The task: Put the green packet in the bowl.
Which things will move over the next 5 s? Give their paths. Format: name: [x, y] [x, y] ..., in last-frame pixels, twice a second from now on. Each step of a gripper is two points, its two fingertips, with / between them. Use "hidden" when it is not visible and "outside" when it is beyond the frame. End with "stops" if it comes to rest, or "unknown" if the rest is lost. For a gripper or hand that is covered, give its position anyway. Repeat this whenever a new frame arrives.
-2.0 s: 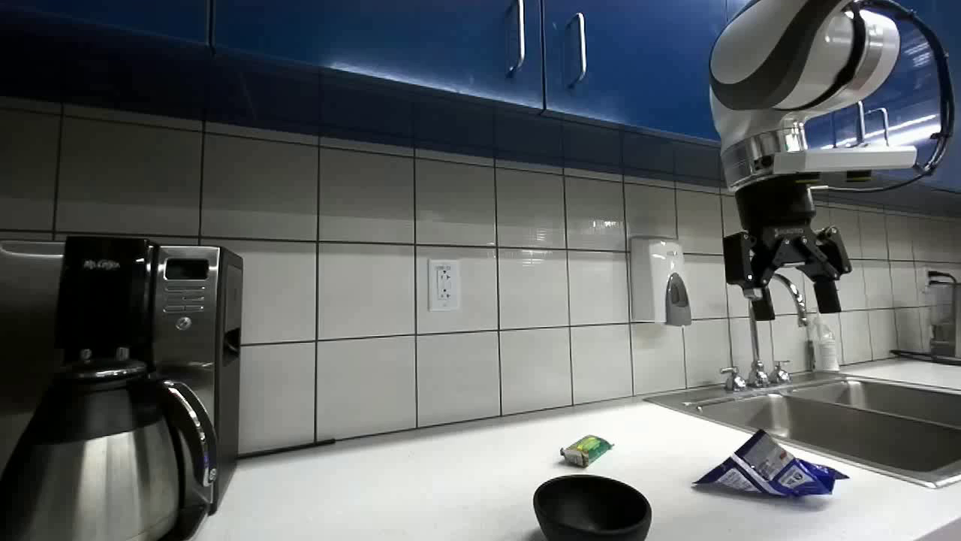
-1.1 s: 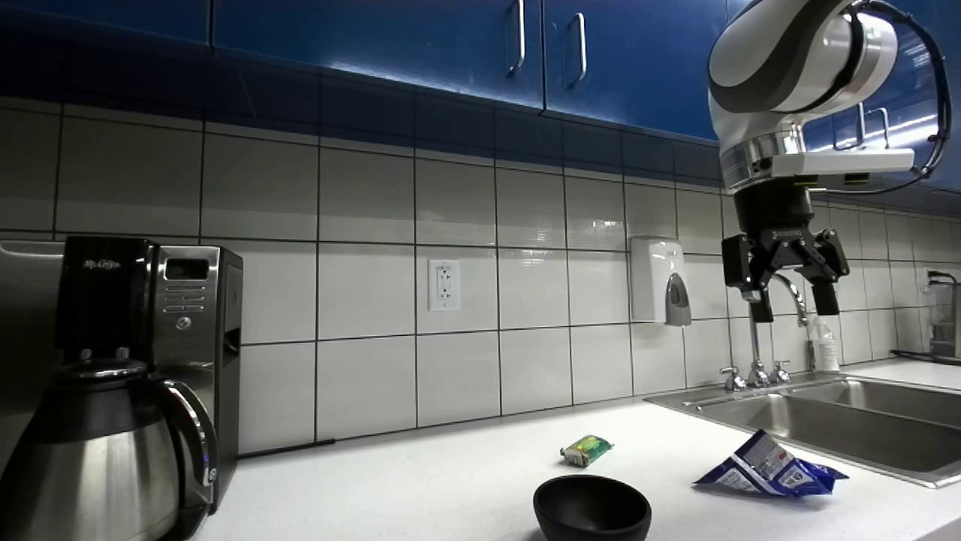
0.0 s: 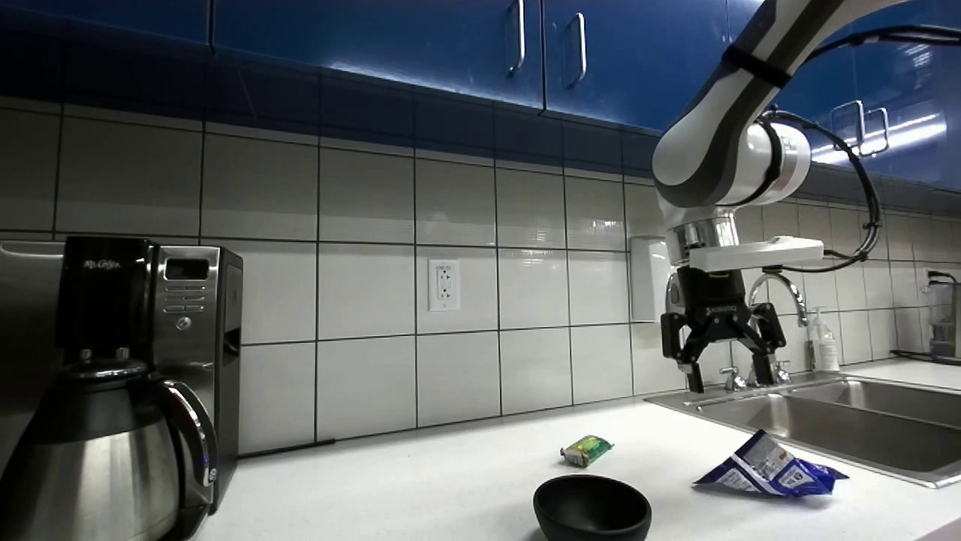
gripper: [762, 383]/[702, 392] [718, 394]/[657, 397] [685, 399]/[626, 398] [662, 408]/[606, 406] [646, 417]/[593, 414] [635, 430]/[583, 427] [625, 445]/[574, 441] [616, 446]/[567, 441] [614, 446]/[566, 441] [614, 447]/[566, 442] [611, 455]/[563, 449]

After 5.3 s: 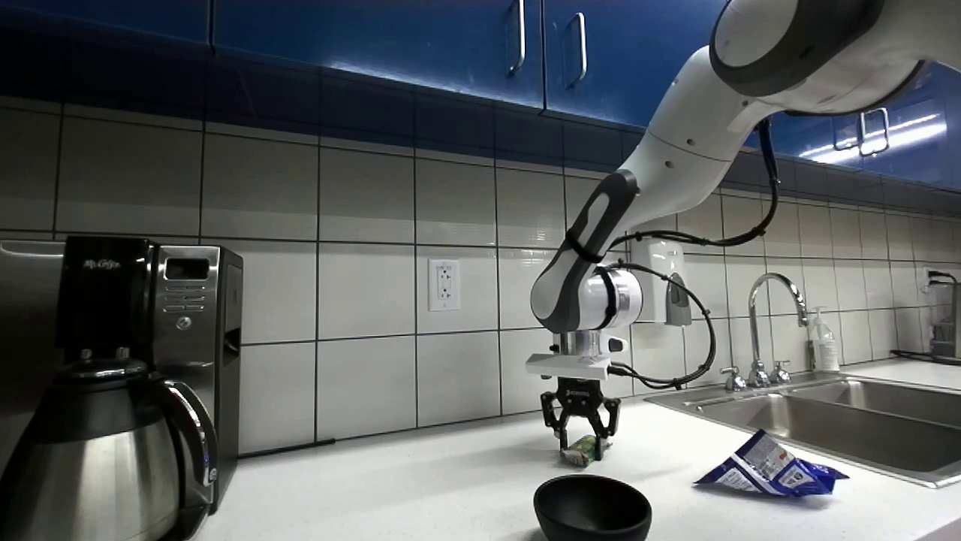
green packet: [587, 451] [581, 450] [583, 445] [602, 437] [625, 434] [639, 431] [640, 420] [634, 416] [627, 417] [616, 420] [613, 435]
gripper: [599, 457]/[566, 452] [591, 456]/[570, 452] [595, 452]/[573, 449] [612, 442]/[590, 440] [636, 439]/[613, 438] [649, 438]/[624, 437] [648, 427]/[622, 426] [642, 418]/[615, 416] [634, 421]/[606, 420] [621, 423]/[592, 423] [619, 435]/[589, 436]

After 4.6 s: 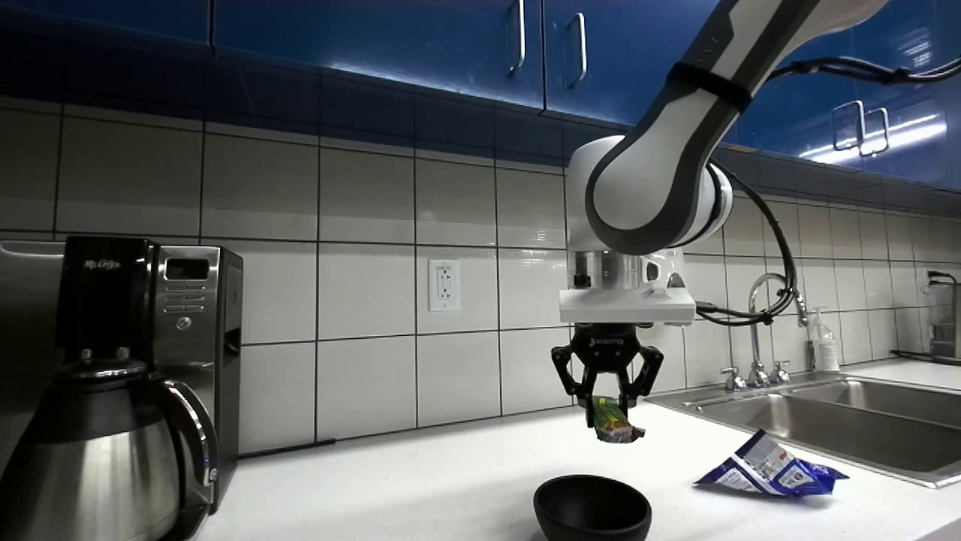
green packet: [614, 421] [613, 439] [610, 454] [607, 469] [593, 486] [587, 493] stops
gripper: [620, 423]/[591, 423] [619, 439]/[589, 441] [617, 458]/[586, 460] [613, 470]/[581, 472] [621, 458]/[562, 462] [622, 451]/[550, 455] [633, 433]/[563, 435] [649, 411]/[583, 415] [677, 395]/[614, 398] [700, 388]/[638, 391] [708, 381]/[649, 386]

